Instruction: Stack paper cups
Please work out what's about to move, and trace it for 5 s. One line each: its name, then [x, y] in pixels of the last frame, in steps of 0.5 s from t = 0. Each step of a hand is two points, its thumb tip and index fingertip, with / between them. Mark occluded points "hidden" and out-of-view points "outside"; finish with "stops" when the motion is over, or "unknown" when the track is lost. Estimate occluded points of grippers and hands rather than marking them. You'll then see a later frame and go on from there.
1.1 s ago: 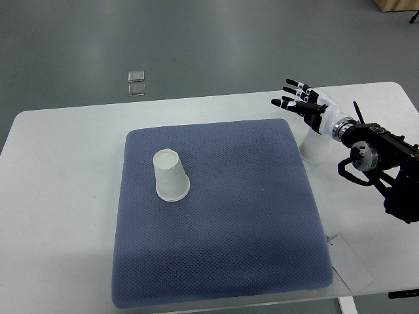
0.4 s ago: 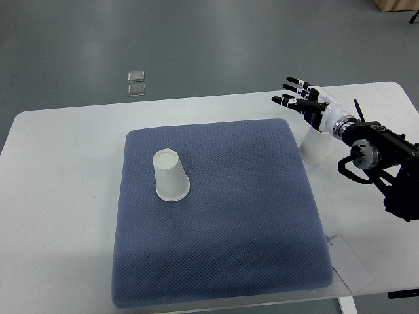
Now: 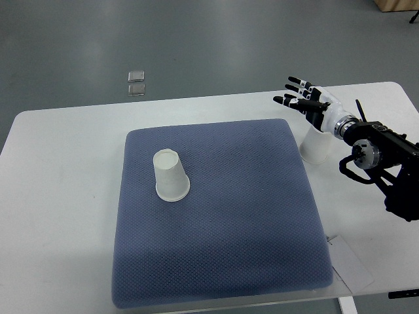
white paper cup: [317, 142] [317, 142] [317, 142] [317, 142] [317, 142] [317, 142] [317, 141] [315, 133] [277, 84] [204, 89] [170, 117]
white and black robot hand: [274, 99]/[289, 78] [276, 100]/[291, 80] [288, 96]/[297, 66] [300, 107]/[300, 72] [309, 127]/[300, 93] [319, 148]/[300, 114] [323, 144]/[307, 120] [321, 134]/[308, 114] [286, 85]/[268, 63] [214, 88]/[187, 69] [180, 115]/[150, 98]

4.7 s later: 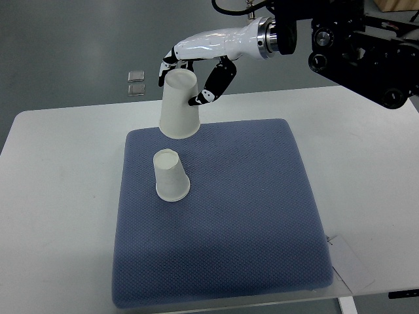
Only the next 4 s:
white paper cup: [179, 104] [164, 125] [158, 139] [159, 143] [164, 156] [170, 172] stops
white and black robot hand: [190, 103]/[160, 84] [172, 123]/[143, 107] [165, 137]/[136, 122] [166, 141]/[137, 126] [174, 143]/[137, 120] [191, 129]/[150, 91] [232, 84]/[225, 41] [266, 85]/[281, 58] [280, 92]/[299, 73]

